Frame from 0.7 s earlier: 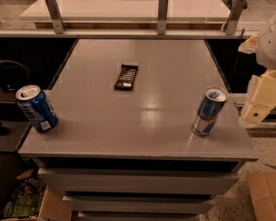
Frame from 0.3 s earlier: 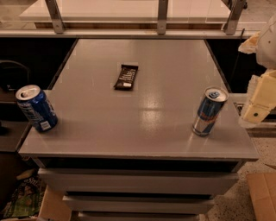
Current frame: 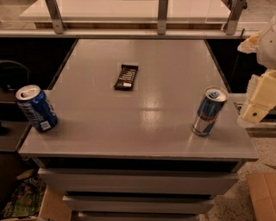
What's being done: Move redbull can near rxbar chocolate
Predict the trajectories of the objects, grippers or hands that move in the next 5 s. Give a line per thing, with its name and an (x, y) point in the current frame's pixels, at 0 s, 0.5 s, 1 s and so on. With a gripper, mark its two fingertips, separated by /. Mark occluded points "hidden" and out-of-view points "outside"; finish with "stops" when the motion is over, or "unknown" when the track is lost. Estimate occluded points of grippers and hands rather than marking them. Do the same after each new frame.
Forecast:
blue and silver Red Bull can: (209, 111) (209, 111) (209, 111) (209, 111) (209, 111) (209, 111) (209, 111) (209, 111) (209, 111) (215, 106) (231, 92)
robot gripper: (239, 48)/(243, 123) (237, 57)/(237, 127) (234, 66)/(231, 131) (231, 75)/(225, 135) (227, 80)/(219, 138) (223, 83)/(213, 139) (216, 84)/(207, 140) (203, 95)/(197, 128) (197, 102)/(194, 122) (201, 101)/(199, 115) (216, 88)/(214, 101)

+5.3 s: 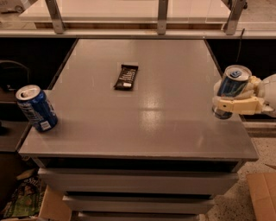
blue and silver Red Bull can: (231, 92) (217, 81) (198, 74) (177, 67) (156, 61) (153, 61) (150, 61) (147, 63) (146, 64) (145, 63) (144, 63)
robot gripper: (216, 88)/(214, 101) (203, 78)/(202, 91) (185, 71)/(185, 83) (166, 65)/(165, 76) (146, 59)/(145, 69) (143, 59)/(142, 68) (141, 59)/(139, 68) (139, 60)/(138, 68) (138, 61)/(136, 69) (137, 61)/(135, 69) (137, 58)/(134, 70)

